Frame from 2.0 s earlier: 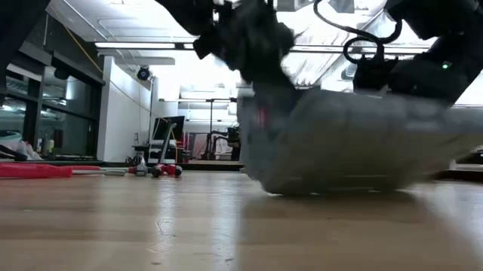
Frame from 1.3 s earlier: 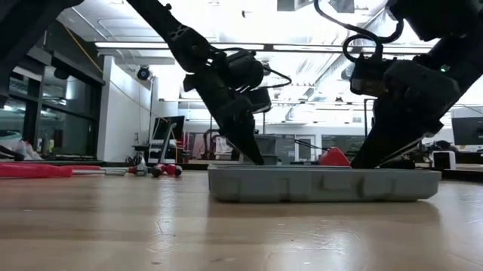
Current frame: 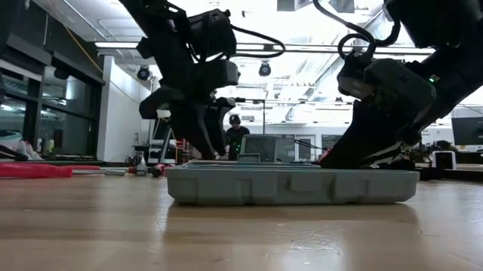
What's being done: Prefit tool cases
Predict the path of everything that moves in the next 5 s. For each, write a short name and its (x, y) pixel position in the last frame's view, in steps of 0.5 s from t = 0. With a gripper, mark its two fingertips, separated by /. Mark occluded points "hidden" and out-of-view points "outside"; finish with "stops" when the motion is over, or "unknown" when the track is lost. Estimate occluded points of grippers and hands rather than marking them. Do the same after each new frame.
grey plastic tool case: (292, 184) (293, 184) (297, 186) (302, 187) stops
hex key set in red holder: hidden hidden hidden (201, 163) (206, 155) (236, 121) (179, 141) (162, 162) (161, 168) stops
pliers with red and black handles: (165, 171) (165, 171) (165, 171) (165, 171) (165, 171) (165, 171) (165, 171) (164, 171) (160, 171) (156, 171) (153, 171)
robot's left gripper: (223, 153)/(213, 155) (222, 157)/(212, 155) (208, 172)/(196, 166) (195, 164)/(193, 163) (209, 150)/(208, 149) (233, 116)/(233, 116) (190, 142)/(190, 142) (168, 162)/(168, 162) (174, 156)/(174, 156) (176, 156)/(176, 156) (175, 160)/(175, 162)

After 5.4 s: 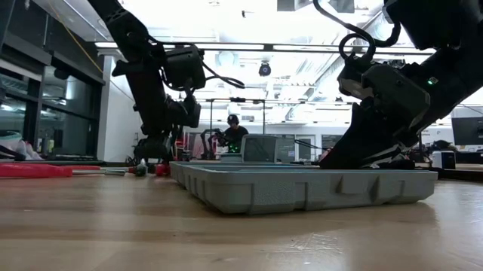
grey plastic tool case: (303, 187) (303, 187) (303, 187) (303, 187) (303, 187) (303, 187) (297, 184) (288, 181) (290, 181) (290, 180) (287, 178)
robot's left gripper: (173, 161)/(173, 163) (178, 161)/(178, 162) (173, 162)/(171, 166) (175, 153)/(172, 157) (185, 137)/(185, 136) (164, 159)/(164, 159) (189, 193)/(189, 193) (213, 169)/(213, 169) (212, 135)/(212, 135) (228, 137)/(222, 133) (229, 149)/(223, 144)
robot's right gripper: (325, 170)/(327, 172) (325, 170)/(327, 172) (325, 170)/(327, 172) (325, 170)/(327, 172) (326, 171)/(327, 173) (327, 171)/(328, 174) (327, 174)/(328, 176) (313, 173)/(315, 174) (314, 174)/(316, 175) (314, 174)/(315, 175) (302, 169)/(304, 170)

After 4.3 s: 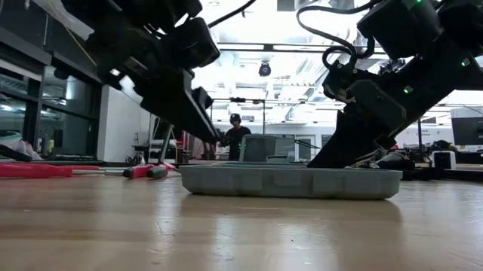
grey plastic tool case: (291, 181) (288, 179) (288, 178) (286, 177) (280, 176) stops
red bit holder: hidden hidden hidden hidden hidden hidden (182, 141) (163, 158) (149, 177) (147, 181) (147, 181)
robot's left gripper: (217, 140)/(213, 138) (227, 151)/(219, 147) (232, 163)/(228, 158) (223, 184)/(222, 187) (228, 182)/(227, 184) (233, 156)/(232, 157) (213, 128)/(212, 128) (168, 164)/(165, 165) (159, 176)/(155, 179) (159, 176)/(155, 179) (176, 141)/(173, 140)
robot's right gripper: (314, 174)/(315, 175) (307, 169)/(308, 170) (297, 167)/(299, 168) (298, 167)/(300, 168) (299, 168)/(301, 169) (303, 171)/(305, 172) stops

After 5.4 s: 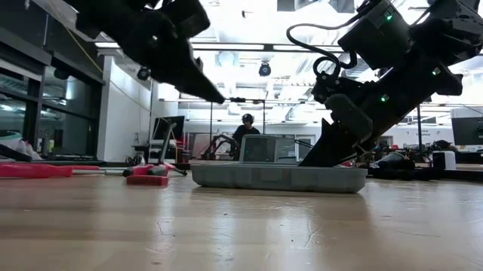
grey plastic tool case: (278, 177) (278, 177) (278, 177) (280, 177) (285, 177) (293, 177) (292, 176) (288, 175) (288, 175) (294, 175) (301, 176)
robot's left gripper: (224, 99)/(221, 96) (249, 118)/(244, 119) (274, 158)/(268, 161) (277, 163)/(270, 167) (279, 189)/(275, 193) (279, 192)/(278, 194) (282, 161)/(282, 161) (283, 153)/(283, 153) (284, 159)/(283, 161) (282, 180)/(282, 185) (285, 184)/(287, 185)
robot's right gripper: (304, 174)/(307, 174) (304, 173)/(306, 174) (304, 173)/(306, 174) (304, 173)/(306, 174) (302, 171)/(304, 171) (300, 156)/(303, 157) (325, 149)/(327, 150) (330, 162)/(332, 162) (327, 161)/(329, 161) (329, 161)/(331, 161) (336, 169)/(337, 169)

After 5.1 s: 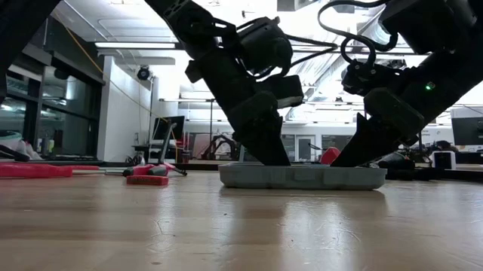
grey plastic tool case: (303, 176) (295, 177) (288, 177) (308, 176) (316, 177) (331, 178) (345, 178) stops
robot's left gripper: (285, 185)/(287, 185) (290, 148)/(291, 146) (250, 169)/(249, 174) (266, 160)/(270, 164) (270, 187)/(276, 195) (270, 186)/(276, 195) (280, 182)/(288, 188) (281, 182)/(288, 189) (287, 176)/(295, 183) (303, 137)/(310, 142) (293, 162)/(300, 169)
robot's right gripper: (335, 168)/(337, 168) (320, 163)/(321, 163) (296, 146)/(295, 146) (306, 173)/(302, 172) (320, 196)/(313, 191) (334, 203)/(326, 198) (358, 193)/(349, 191) (360, 202)/(350, 199) (355, 200)/(346, 197) (351, 200)/(343, 197) (350, 199)/(342, 197)

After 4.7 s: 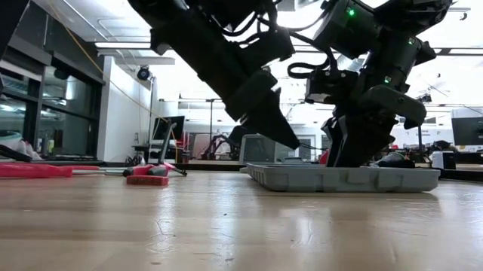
grey plastic tool case: (341, 178) (341, 178) (341, 178) (347, 160) (356, 178) (356, 178) (356, 178) (357, 179) (357, 174) (353, 168) (344, 166)
robot's left gripper: (291, 137)/(297, 143) (292, 176)/(299, 184) (285, 182)/(292, 191) (284, 182)/(291, 191) (281, 184)/(288, 193) (281, 184)/(288, 193) (281, 184)/(288, 193) (281, 184)/(288, 193) (283, 182)/(291, 191) (286, 180)/(294, 189) (280, 184)/(287, 194)
robot's right gripper: (350, 200)/(342, 197) (351, 200)/(342, 197) (352, 200)/(348, 198) (352, 158)/(349, 158) (349, 149)/(349, 149) (356, 145)/(348, 148) (354, 150)/(345, 154) (355, 191)/(346, 189) (362, 198)/(360, 196) (357, 164)/(355, 164) (348, 131)/(347, 132)

